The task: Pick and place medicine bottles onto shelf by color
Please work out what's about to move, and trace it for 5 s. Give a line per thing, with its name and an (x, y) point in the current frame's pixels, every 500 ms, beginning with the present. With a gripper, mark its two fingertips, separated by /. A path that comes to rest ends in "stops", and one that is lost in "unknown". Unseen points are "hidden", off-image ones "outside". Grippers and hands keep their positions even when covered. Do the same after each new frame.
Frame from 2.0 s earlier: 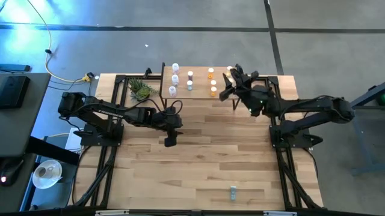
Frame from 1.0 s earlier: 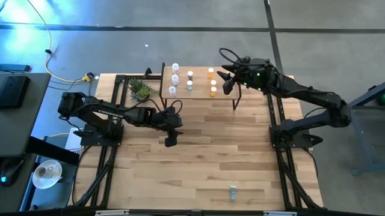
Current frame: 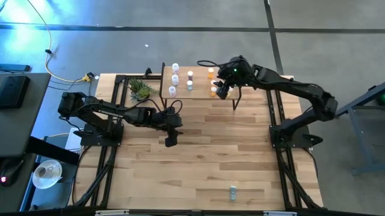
robot's right gripper: (214, 84)/(217, 78) (213, 84)/(216, 79) (214, 85)/(217, 80) (213, 85)/(216, 80) (214, 84)/(217, 79) (214, 83)/(216, 77) (214, 91)/(217, 86) (221, 119)/(224, 114) (226, 143)/(230, 139) (231, 161)/(237, 159) (225, 188)/(230, 186)

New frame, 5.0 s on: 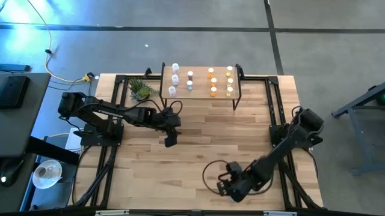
blue medicine bottle: hidden hidden hidden hidden (220, 179) (207, 162) (200, 141) (194, 126) (192, 122) (191, 121) (190, 119)
robot's left gripper: (180, 126)/(181, 133) (180, 126)/(181, 132) (180, 125)/(181, 132) (180, 125)/(181, 132) (180, 133)/(180, 140) (189, 136)/(187, 143) (192, 138)/(189, 145) (194, 122)/(192, 130) (194, 120)/(192, 128) (195, 117)/(193, 125) (194, 119)/(193, 123)
robot's right gripper: (225, 188)/(230, 186) (231, 198)/(237, 197) (231, 197)/(237, 196) (234, 196)/(237, 195) (218, 183)/(220, 182) (205, 165)/(207, 164) (200, 144)/(202, 142) (196, 128)/(198, 125) (193, 126)/(195, 123) (191, 125)/(193, 122) (191, 123)/(193, 120)

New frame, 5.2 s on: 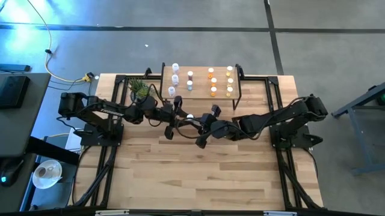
blue medicine bottle: (190, 119) (190, 114) (191, 109) (191, 109) (191, 110) (191, 110) (191, 110) (191, 110) (191, 110) (191, 110) (191, 106)
robot's left gripper: (194, 119)/(193, 123) (194, 117)/(194, 120) (193, 108)/(193, 111) (193, 109)/(193, 112) (192, 109)/(192, 113) (192, 110)/(192, 113) (192, 110)/(192, 113) (192, 110)/(192, 113) (192, 109)/(192, 113) (192, 111)/(192, 115) (189, 108)/(190, 116)
robot's right gripper: (191, 123)/(193, 119) (195, 124)/(198, 117) (200, 104)/(204, 96) (196, 92)/(199, 84) (192, 99)/(194, 91) (188, 114)/(189, 106) (189, 112)/(191, 104) (188, 114)/(190, 106) (188, 112)/(189, 108) (189, 112)/(189, 108) (189, 109)/(190, 105)

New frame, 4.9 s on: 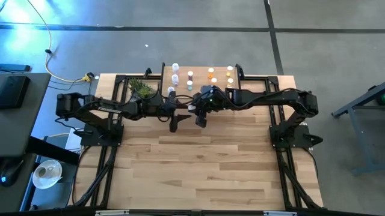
blue medicine bottle: (191, 109) (191, 98) (189, 93) stops
robot's left gripper: (191, 108)/(191, 116) (181, 107)/(182, 115) (177, 103)/(179, 111) (177, 103)/(178, 111) (177, 103)/(178, 111) (177, 103)/(178, 111) (177, 103)/(178, 111) (177, 103)/(178, 111) (177, 108)/(178, 116) (177, 123)/(176, 131) (173, 129)/(172, 137)
robot's right gripper: (189, 110)/(190, 106) (187, 95)/(189, 91) (187, 90)/(189, 87) (188, 91)/(190, 88) (188, 93)/(190, 89) (188, 92)/(190, 88) (187, 92)/(190, 86) (188, 90)/(192, 84) (203, 107)/(205, 100) (218, 122)/(219, 115) (232, 123)/(232, 116)

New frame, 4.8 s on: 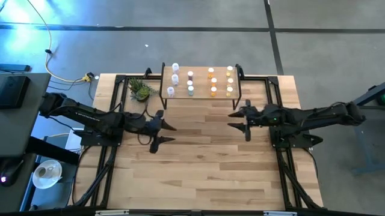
robot's left gripper: (177, 129)/(176, 138) (166, 107)/(169, 114) (160, 91)/(165, 97) (162, 87)/(168, 93) (164, 87)/(170, 93) (165, 97)/(169, 104) (162, 111)/(164, 118) (157, 114)/(158, 121) (153, 114)/(155, 121) (154, 117)/(155, 125) (154, 117)/(155, 125)
robot's right gripper: (227, 123)/(227, 116) (234, 122)/(234, 116) (234, 122)/(234, 116) (234, 122)/(234, 116) (234, 123)/(234, 116) (233, 124)/(234, 117) (235, 124)/(236, 118) (239, 123)/(239, 116) (243, 120)/(244, 113) (243, 118)/(245, 112) (244, 115)/(247, 110)

